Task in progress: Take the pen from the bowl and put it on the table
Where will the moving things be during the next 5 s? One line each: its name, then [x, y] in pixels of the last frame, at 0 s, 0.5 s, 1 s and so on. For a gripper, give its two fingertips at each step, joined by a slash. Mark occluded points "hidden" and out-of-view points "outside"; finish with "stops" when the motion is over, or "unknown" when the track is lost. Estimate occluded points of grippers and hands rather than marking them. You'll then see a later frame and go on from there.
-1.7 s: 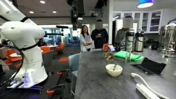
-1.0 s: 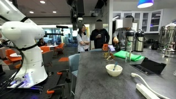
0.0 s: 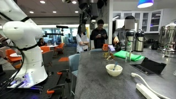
gripper: [93, 30]/[85, 32] [108, 37]/[97, 38] [113, 47]/[102, 46] [115, 54]/[105, 52] [118, 59]/[108, 57] [118, 59]/[108, 57] [122, 65]/[112, 62] [123, 67]/[115, 65] [122, 67]/[115, 65] [123, 66]/[114, 64] [123, 66]/[113, 64]

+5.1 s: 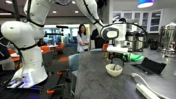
blue pen: [115, 67] [115, 67] [115, 67] [115, 67] [115, 67] [114, 68] [114, 66] [107, 65] [101, 66] [100, 72] [100, 74]
gripper: [123, 66]/[112, 64] [121, 66]/[111, 64] [119, 65]/[110, 64] [117, 67]/[111, 66] [116, 70]/[111, 69] [116, 71]/[114, 71] [116, 67]/[115, 67] [110, 63]/[108, 63] [100, 68]/[98, 68] [101, 72]/[99, 73] [102, 73]/[97, 74]

